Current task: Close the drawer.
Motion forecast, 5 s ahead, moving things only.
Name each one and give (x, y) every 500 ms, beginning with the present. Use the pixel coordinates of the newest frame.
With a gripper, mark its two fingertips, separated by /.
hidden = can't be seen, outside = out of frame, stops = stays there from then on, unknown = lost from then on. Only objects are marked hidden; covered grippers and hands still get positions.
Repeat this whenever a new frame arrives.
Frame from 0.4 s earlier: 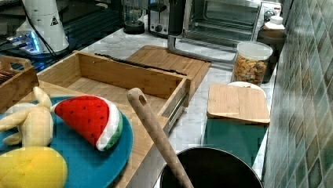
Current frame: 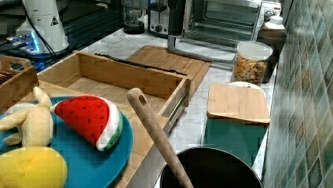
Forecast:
wooden drawer with black handle: (118, 94) (118, 94) (118, 94) (118, 94) (118, 94) (118, 94) (118, 94) (116, 95) (110, 102) (97, 116) (87, 127)
black robot gripper: outside outside outside (164, 36)/(167, 36) (152, 52)/(156, 53) (150, 60)/(153, 61) (147, 68)/(150, 69) (143, 70)/(146, 70) (137, 75)/(140, 76) (126, 84)/(130, 85) (119, 92)/(123, 93)

